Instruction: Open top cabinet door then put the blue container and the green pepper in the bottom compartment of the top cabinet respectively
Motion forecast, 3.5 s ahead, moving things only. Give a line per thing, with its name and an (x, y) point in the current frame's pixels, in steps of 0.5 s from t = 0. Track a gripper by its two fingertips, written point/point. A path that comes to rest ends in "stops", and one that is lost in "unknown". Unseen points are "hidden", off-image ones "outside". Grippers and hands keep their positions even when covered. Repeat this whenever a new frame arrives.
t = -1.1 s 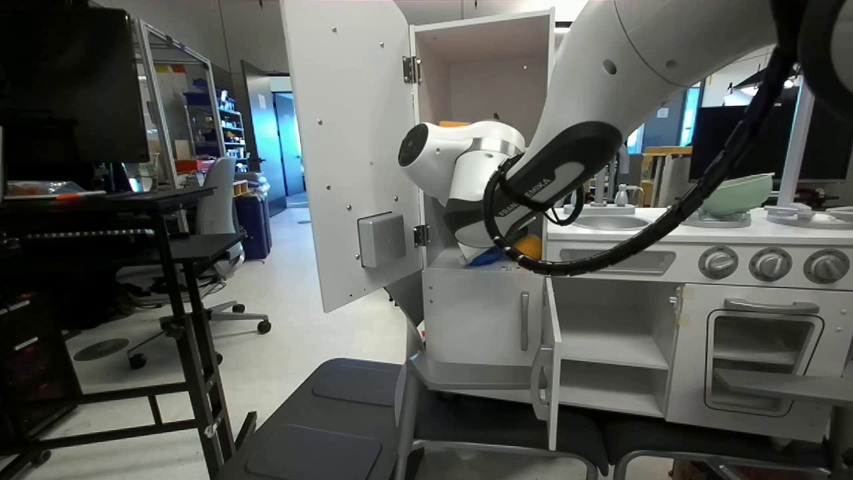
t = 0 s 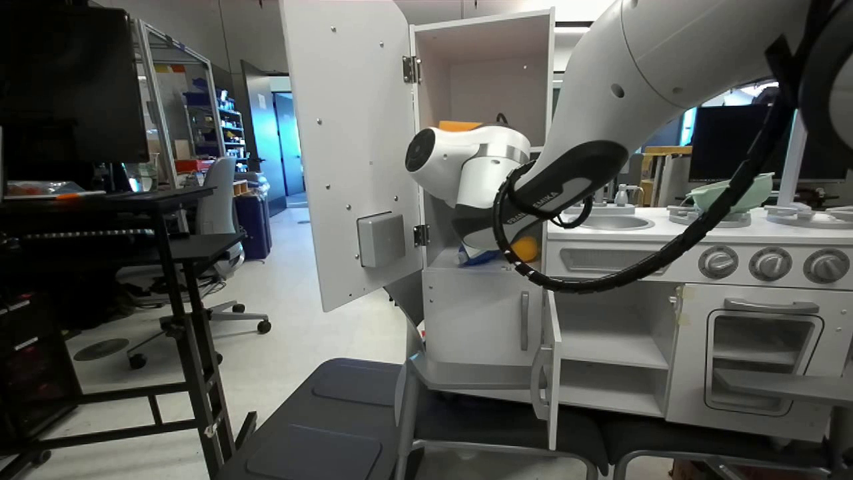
gripper: (532, 215)/(499, 235) (513, 203)/(479, 219) (496, 199)/(460, 212) (481, 206)/(445, 222) (479, 175)/(443, 198) (496, 133)/(464, 160) (479, 142)/(450, 167) (465, 151)/(438, 175)

